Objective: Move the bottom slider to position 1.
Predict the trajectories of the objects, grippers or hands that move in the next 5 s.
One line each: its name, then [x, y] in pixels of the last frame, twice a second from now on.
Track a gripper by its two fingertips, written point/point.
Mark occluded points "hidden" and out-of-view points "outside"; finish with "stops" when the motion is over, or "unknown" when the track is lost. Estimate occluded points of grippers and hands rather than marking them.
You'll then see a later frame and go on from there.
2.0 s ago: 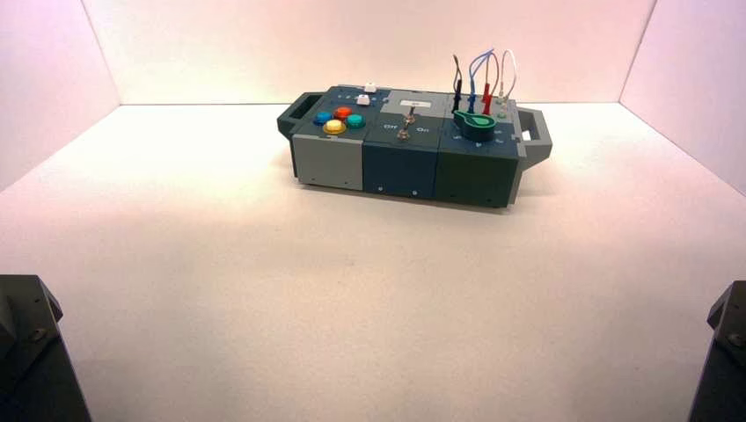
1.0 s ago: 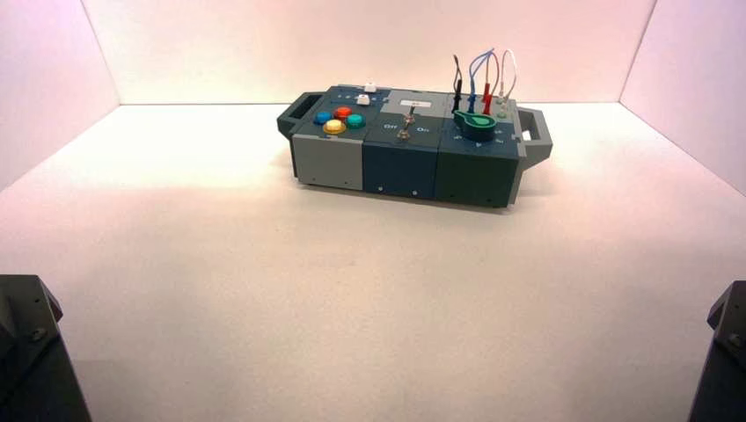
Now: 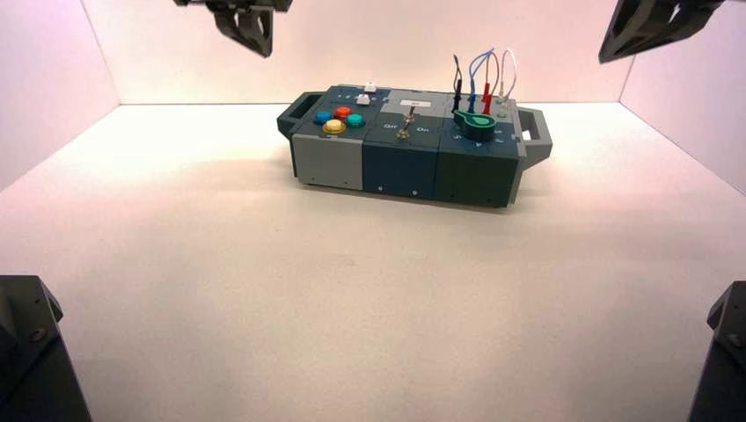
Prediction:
robot's left gripper: [268, 47]/[269, 47] [251, 67]/[295, 74] [264, 85]/[305, 92] [270, 97]/[309, 105] [272, 95]/[311, 103] [287, 91]/[326, 99] [285, 95]/[322, 104] [277, 99]/[315, 108] [278, 102]/[314, 111] [281, 105]/[310, 112] [275, 115]/[305, 122]
robot's right gripper: [625, 48]/[626, 48] [609, 38]/[646, 43] [572, 96]/[605, 100] [544, 121]/[592, 127] [534, 116]/[580, 123] [529, 125]/[575, 132] [526, 130]/[571, 137] [524, 131]/[568, 138] [519, 142]/[561, 148] [521, 146]/[560, 152] [526, 154]/[565, 160]

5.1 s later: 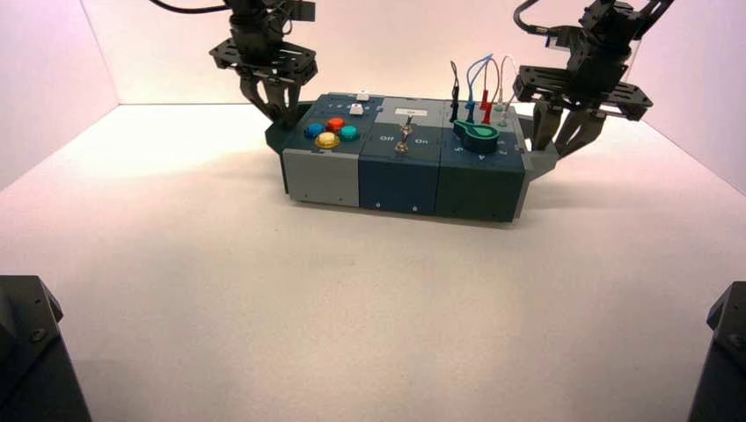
control box with handles: [410, 156] [408, 172] [407, 184] [396, 193] [397, 203] [399, 205] [399, 205] [398, 204] [397, 202] [396, 198] [369, 197]
white slider knob: [356, 110] [348, 122] [344, 133] [330, 142] [329, 150] [330, 153] [330, 153] [331, 151] [329, 150] [328, 148] [303, 148]
robot's left gripper: [272, 117]/[302, 125] [259, 131]/[291, 139] [247, 145]/[284, 155] [228, 159]/[267, 169] [228, 169]/[268, 179] [230, 178]/[270, 187] [232, 173]/[272, 182] [233, 170]/[276, 179] [228, 167]/[290, 182] [228, 165]/[290, 180] [251, 142]/[312, 158]
robot's right gripper: [526, 156]/[566, 162] [535, 169]/[577, 175] [539, 181]/[581, 186] [530, 187]/[571, 191] [538, 199]/[581, 204] [540, 200]/[583, 205] [537, 197]/[579, 202] [528, 198]/[568, 202] [522, 200]/[560, 204] [522, 192]/[561, 196] [495, 171]/[538, 175]

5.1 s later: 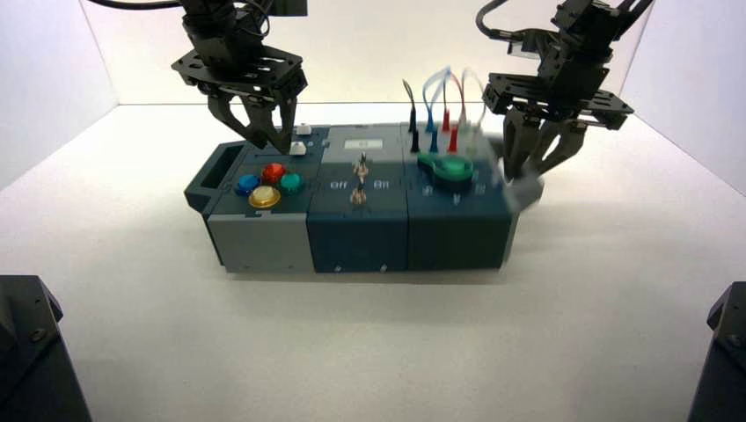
white slider knob: [297, 148] [295, 150] [295, 150] [295, 150] [295, 150] [295, 150] [295, 150] [294, 150] [288, 150] [278, 150] [268, 150]
robot's left gripper: [252, 142]/[312, 158] [254, 118]/[316, 133] [256, 97]/[318, 111] [282, 102]/[285, 103] [302, 118]/[303, 119] [315, 141]/[315, 141] [318, 145]/[318, 145] [314, 147]/[315, 147] [308, 153]/[308, 154] [300, 156]/[300, 156] [292, 154]/[293, 154]
robot's right gripper: [494, 173]/[540, 177] [486, 176]/[543, 181] [483, 143]/[540, 150] [519, 110]/[520, 110] [530, 87]/[530, 88] [536, 78]/[537, 78] [536, 79]/[537, 80] [536, 80]/[537, 80] stops

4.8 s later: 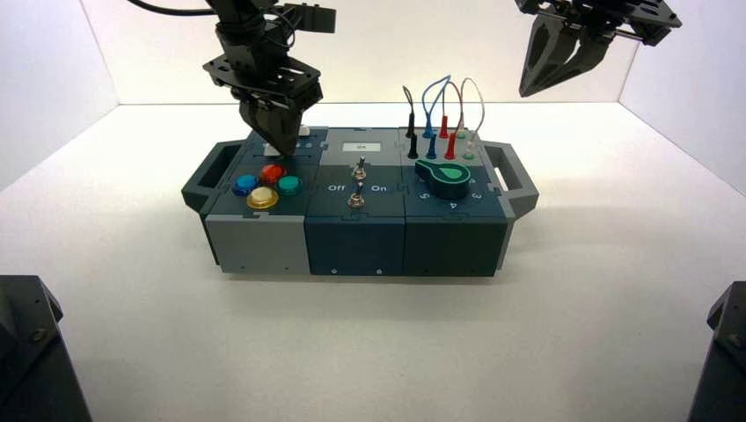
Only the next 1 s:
robot's left gripper: [295, 155]/[296, 155] [287, 151]/[288, 151] [275, 143]/[275, 143]

